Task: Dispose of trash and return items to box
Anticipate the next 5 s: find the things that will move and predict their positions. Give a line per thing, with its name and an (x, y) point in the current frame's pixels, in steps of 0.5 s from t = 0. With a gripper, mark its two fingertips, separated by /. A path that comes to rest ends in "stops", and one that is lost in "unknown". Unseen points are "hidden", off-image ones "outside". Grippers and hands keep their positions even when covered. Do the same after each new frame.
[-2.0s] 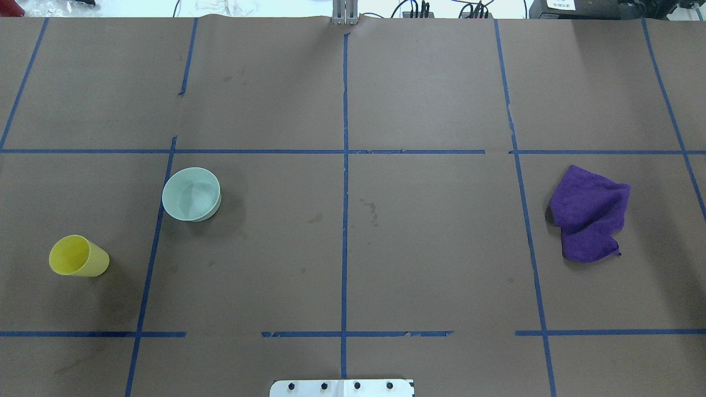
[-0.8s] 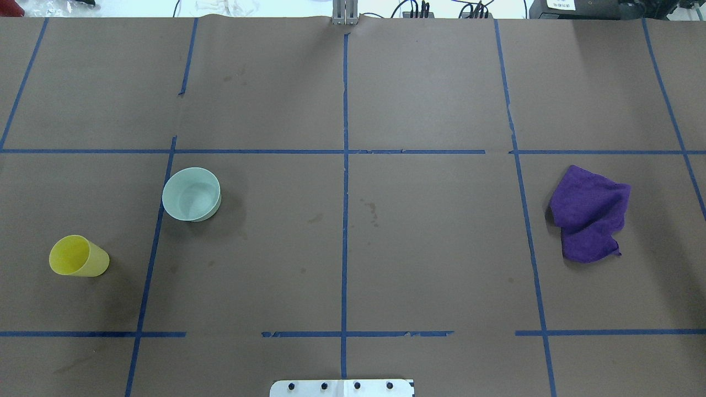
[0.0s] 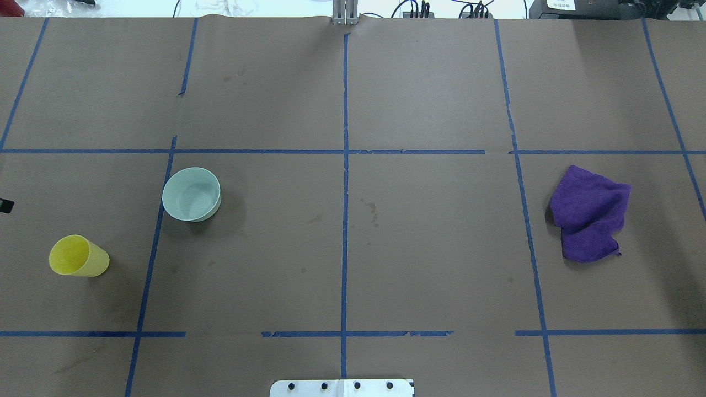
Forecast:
yellow cup: (78, 256) (78, 256) (78, 256) (78, 256) (53, 242) (27, 228) (9, 217) hidden hidden hidden hidden
robot's left gripper: outside/(6, 205) (18, 250)/(55, 256) (27, 258)/(65, 263) (40, 257)/(74, 261) (65, 256)/(68, 256) (50, 241)/(51, 241) outside outside outside outside outside
robot's right gripper: outside outside outside outside outside outside outside (642, 200)/(676, 192) (604, 200)/(640, 204) (594, 197)/(624, 201) (601, 192)/(605, 193)

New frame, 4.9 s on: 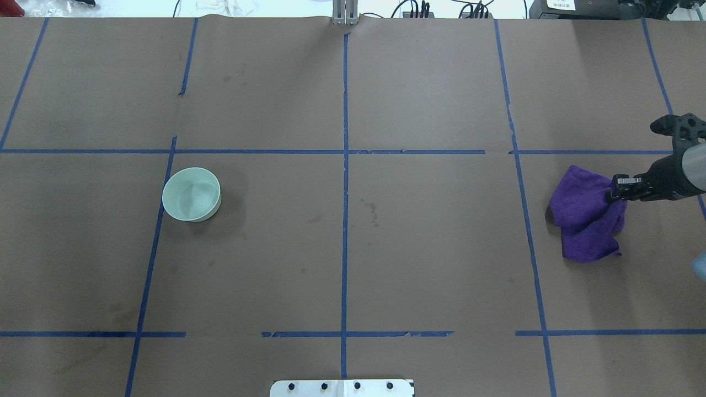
purple cloth: (588, 213) (598, 202) (622, 182) (650, 178) (677, 174) (694, 172) hidden hidden hidden hidden hidden
robot's left gripper: outside outside outside outside outside outside outside outside outside/(3, 121) (83, 148)/(113, 147) (139, 181)/(169, 179)
robot's right gripper: (599, 194)/(607, 195) (610, 175)/(612, 175) (639, 150)/(640, 150) (658, 135)/(659, 136) (694, 123)/(695, 124) outside outside outside outside outside outside

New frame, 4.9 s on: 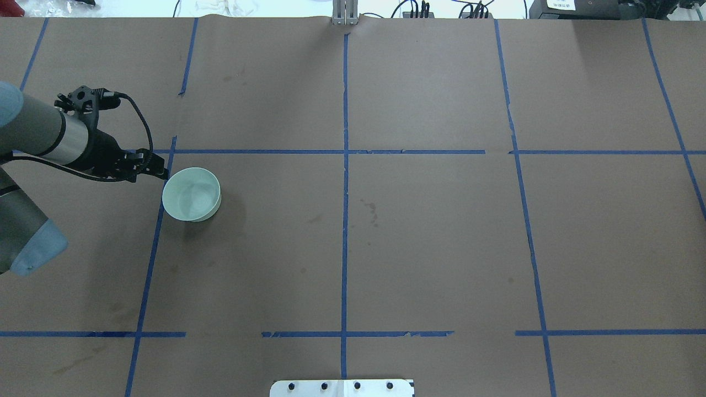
robot's left gripper: (135, 177)/(164, 175) (153, 191)/(182, 190) (164, 196)/(183, 195) (168, 192)/(169, 192) (94, 136)/(96, 136) outside outside outside outside outside outside

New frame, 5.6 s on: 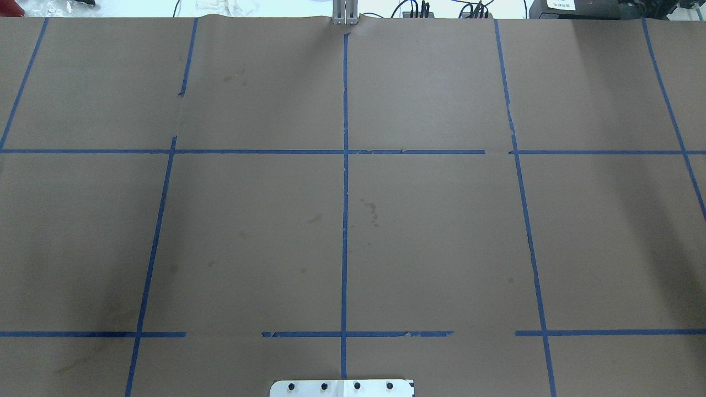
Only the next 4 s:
robot's left gripper: outside outside outside/(2, 138) outside/(1, 155) outside outside outside outside outside

